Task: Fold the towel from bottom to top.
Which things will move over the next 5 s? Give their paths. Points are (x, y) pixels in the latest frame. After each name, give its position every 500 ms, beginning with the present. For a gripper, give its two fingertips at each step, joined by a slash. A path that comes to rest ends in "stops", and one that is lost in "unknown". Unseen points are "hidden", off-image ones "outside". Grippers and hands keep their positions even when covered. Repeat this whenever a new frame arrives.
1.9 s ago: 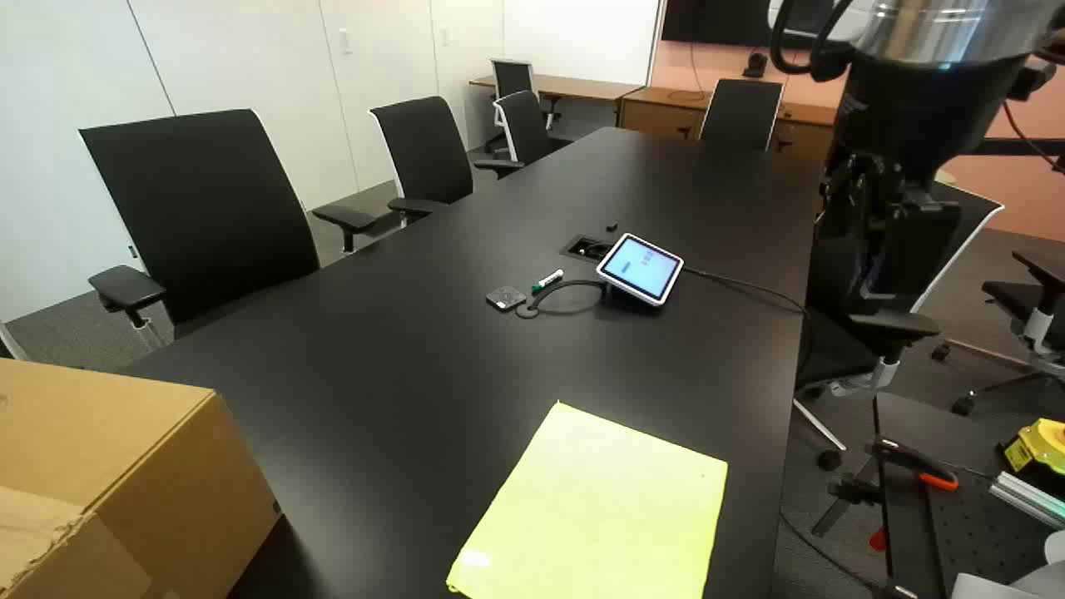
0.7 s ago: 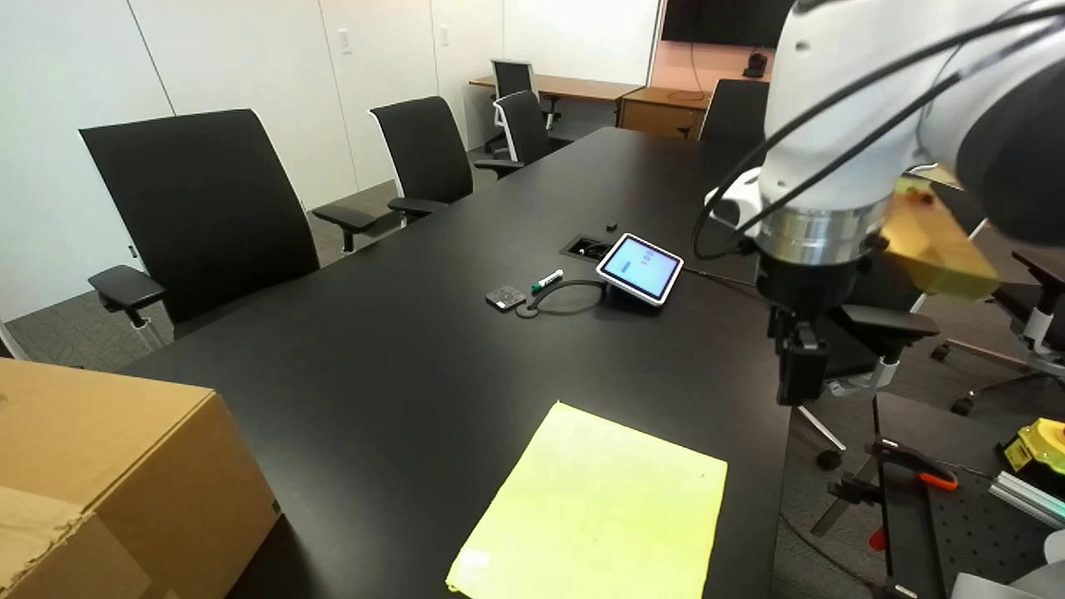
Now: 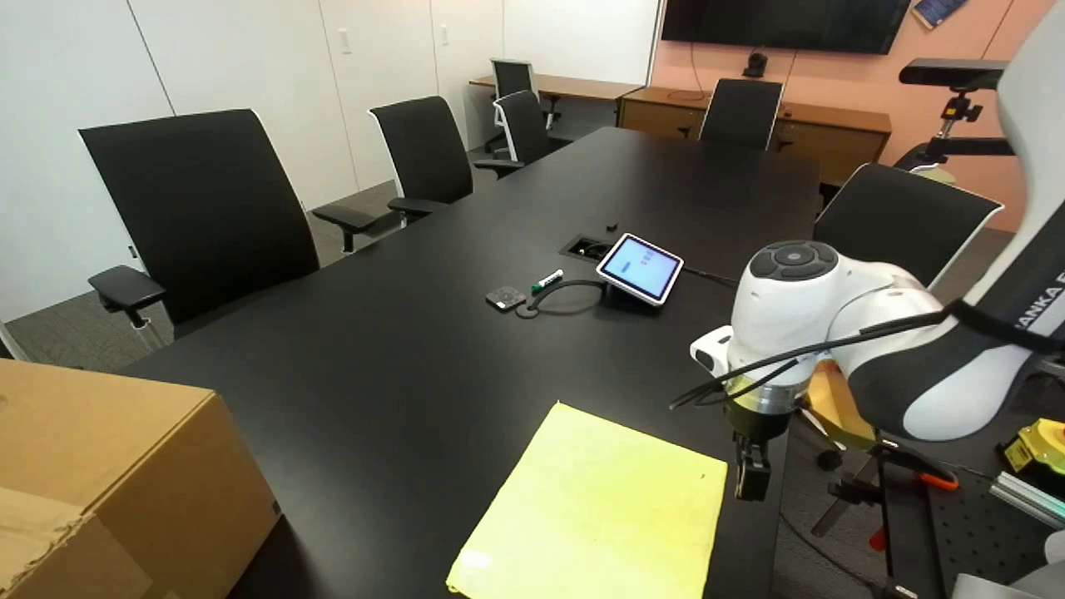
yellow towel: (599, 516) (599, 516) (599, 516) (597, 515) (596, 514) (596, 514) (591, 513) (586, 512) (581, 511) (575, 511) (570, 511)
gripper: (739, 439)/(744, 493) (731, 462)/(731, 514) (721, 476)/(714, 524) (712, 459)/(700, 499) (704, 463)/(695, 501) (702, 466)/(695, 502) (696, 476)/(694, 490) (674, 459)/(674, 462) (627, 420)/(626, 422) (580, 398)/(575, 404) (564, 386)/(544, 413)

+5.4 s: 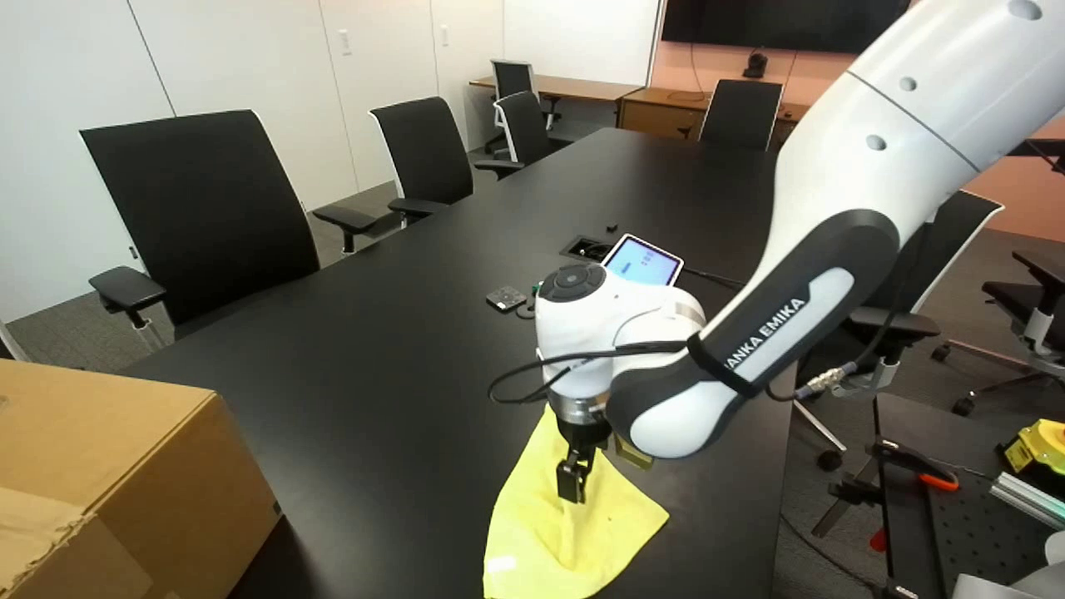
yellow towel: (566, 511) (566, 511) (566, 511) (566, 511) (566, 511) (566, 511) (564, 509) (560, 507) (550, 504) (541, 499) (538, 500)
gripper: (598, 443)/(578, 491) (660, 510)/(650, 571) (655, 515)/(644, 574) (652, 504)/(639, 558) (648, 494)/(633, 543) (645, 495)/(629, 543) (637, 506)/(630, 530) (634, 522)/(633, 525) (579, 503)/(579, 506) (517, 508)/(517, 512) (486, 509)/(483, 545)

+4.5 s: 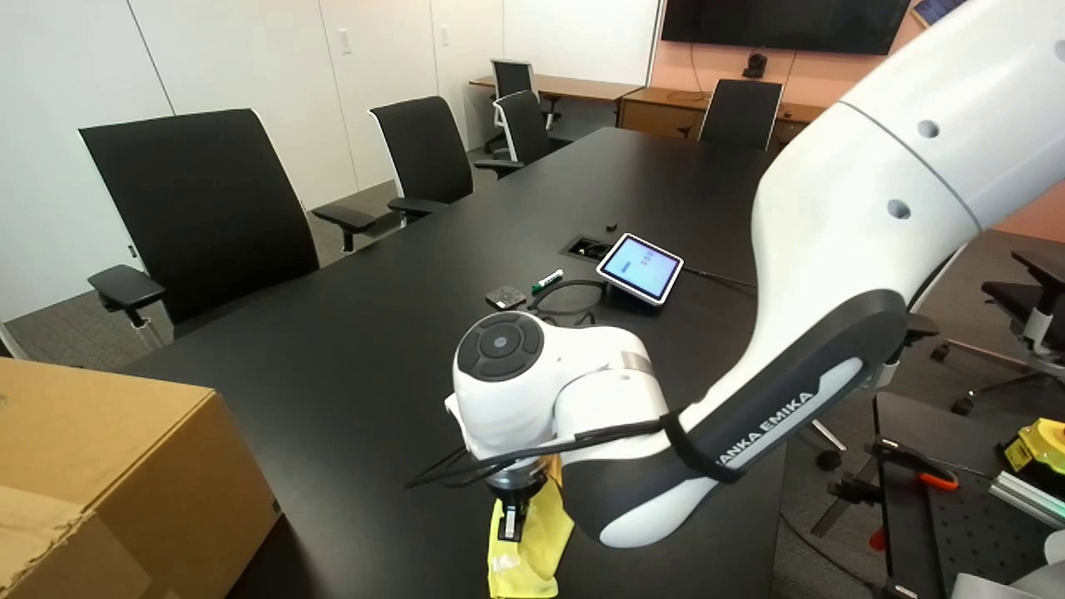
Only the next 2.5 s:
gripper: (520, 506)/(520, 510) (487, 512)/(485, 544) (527, 457)/(523, 524) (629, 410)/(628, 476) (714, 342)/(716, 408) (762, 280)/(767, 347)

